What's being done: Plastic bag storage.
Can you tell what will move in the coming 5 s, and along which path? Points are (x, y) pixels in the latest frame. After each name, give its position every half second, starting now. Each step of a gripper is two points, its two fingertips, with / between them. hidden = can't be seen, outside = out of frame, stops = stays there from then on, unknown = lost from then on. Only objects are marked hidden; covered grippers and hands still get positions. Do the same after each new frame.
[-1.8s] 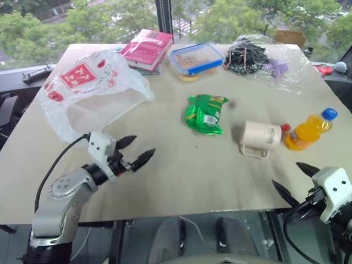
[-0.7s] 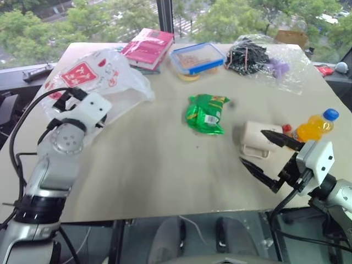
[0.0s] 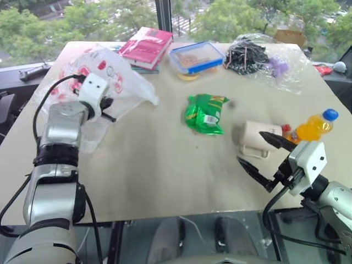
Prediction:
white plastic bag with red print: (96, 92) (118, 103) (128, 107) (128, 106) (130, 108) (132, 111) (133, 114) (140, 113) (147, 114) (149, 115) (154, 110)
green snack packet: (205, 114) (205, 114) (204, 114) (201, 114) (192, 117) (179, 121) (167, 126) (156, 126) (151, 121) (158, 114) (158, 107)
orange soda bottle with blue cap: (310, 131) (310, 131) (310, 131) (307, 130) (306, 129) (306, 129) (306, 129) (306, 129) (306, 129) (304, 128) (301, 126)
red lollipop: (284, 133) hidden (284, 133) (283, 132) (282, 131) (282, 131) (282, 131) hidden (282, 131) (280, 130) (278, 129)
left gripper: (110, 99)/(113, 101) (126, 92)/(128, 94) (133, 86)/(135, 88) (135, 82)/(136, 84) (137, 82)/(138, 84) (139, 85)/(140, 87) (140, 87)/(142, 89) (148, 91)/(150, 93) (154, 100)/(155, 102) (155, 102)/(157, 104) (171, 93)/(172, 95)
right gripper: (237, 156)/(259, 132) (227, 142)/(249, 121) (211, 128)/(228, 111) (204, 120)/(211, 112) (199, 122)/(201, 119) (190, 126)/(191, 123) (180, 131)/(182, 127) (167, 127)/(169, 123) (161, 120)/(164, 116) (164, 112)/(166, 109) (150, 103)/(155, 97)

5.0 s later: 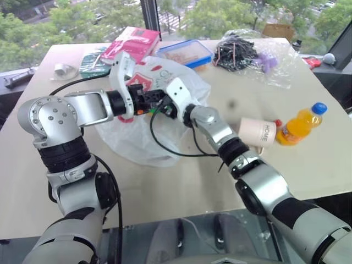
white plastic bag with red print: (153, 111) (158, 110) (162, 110) (164, 110) (164, 110) (164, 110) (162, 109) (159, 108) (157, 107) (157, 107) (161, 107)
green snack packet: (157, 107) (165, 104) (169, 104) (171, 104) (172, 103) (172, 103) (170, 103) (168, 103) (167, 100) (169, 98) (172, 97)
beige HOME mug: (256, 135) (256, 135) (258, 135) (260, 136) (263, 135) (260, 132) (214, 121) hidden hidden hidden hidden
orange soda bottle with blue cap: (301, 126) (303, 126) (305, 128) (308, 129) (309, 129) (309, 129) (309, 129) (305, 128) (302, 126) (303, 127) (306, 128)
red lollipop: (278, 129) hidden hidden hidden (285, 132) (284, 132) (283, 132) (280, 131) (278, 130) (278, 130) hidden
left gripper: (171, 93)/(172, 95) (170, 83)/(171, 85) (175, 84)/(176, 86) (176, 88)/(177, 90) (176, 88)/(177, 90) (176, 87)/(177, 89) (176, 81)/(177, 83) (176, 84)/(177, 85) stops
right gripper: (150, 103)/(156, 96) (175, 107)/(190, 87) (219, 134)/(234, 109) (238, 155)/(253, 133) (240, 160)/(254, 145) (243, 151)/(249, 145) (204, 142)/(206, 138) (151, 133)/(152, 129) (134, 131)/(137, 118) (159, 128)/(166, 103) (226, 113)/(246, 101)

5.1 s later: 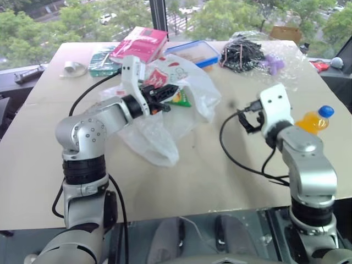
green snack packet: (172, 97) (174, 97) (174, 97) (174, 97) (171, 96) (166, 95) (165, 94) (166, 94) stops
orange soda bottle with blue cap: (306, 128) (306, 128) (306, 128) (307, 126) (244, 122) (178, 110) (173, 104) (181, 106) (195, 112) stops
red lollipop: hidden (283, 131) (283, 131) (283, 131) (282, 131) (280, 130) (278, 129) hidden (279, 130) (281, 131) (226, 109)
left gripper: (178, 86)/(179, 87) (181, 88)/(182, 90) (183, 88)/(184, 90) (182, 88)/(183, 90) (182, 80)/(183, 82) (183, 72)/(184, 74) (181, 78)/(183, 80) (180, 78)/(181, 80) (182, 77)/(183, 79) (180, 76)/(182, 77) (179, 75)/(180, 77)
right gripper: (238, 110)/(260, 102) (283, 80)/(318, 76) (308, 110)/(338, 108) (302, 118)/(324, 116) (238, 118)/(253, 114) (172, 107)/(181, 102) (165, 100)/(175, 92) (186, 95)/(203, 85) (254, 118)/(274, 115) (279, 131)/(285, 130) (225, 112)/(228, 110)

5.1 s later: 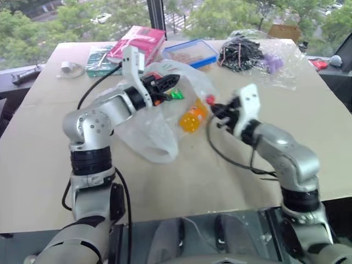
white plastic bag with red print: (157, 107) (156, 107) (157, 107) (156, 107) (152, 107) (153, 104) (160, 96) (166, 74) (215, 36) (224, 98) (228, 108)
green snack packet: (168, 94) hidden (167, 94) (167, 94) (165, 95) (163, 94) (163, 91) (176, 84) hidden hidden hidden
orange soda bottle with blue cap: (195, 113) (194, 113) (193, 113) (191, 111) (187, 109) (186, 106) (187, 102) (194, 82) (228, 65) (235, 118) (244, 140)
red lollipop: (213, 103) (167, 111) (167, 112) (167, 112) (163, 112) (162, 112) hidden hidden hidden hidden hidden
left gripper: (179, 75)/(180, 77) (172, 65)/(173, 68) (176, 72)/(177, 74) (173, 78)/(174, 81) (155, 104)/(159, 111) (147, 112)/(151, 125) (154, 87)/(157, 94) (133, 0)/(136, 2) outside (186, 105)/(187, 107) (170, 122)/(182, 134)
right gripper: (211, 107)/(214, 104) (162, 108)/(167, 104) (183, 104)/(198, 88) (198, 110)/(210, 101) (206, 105)/(212, 101) (212, 98)/(215, 95) (219, 86)/(222, 82) (234, 31)/(237, 28) outside (261, 123)/(265, 123) (261, 150)/(282, 143)

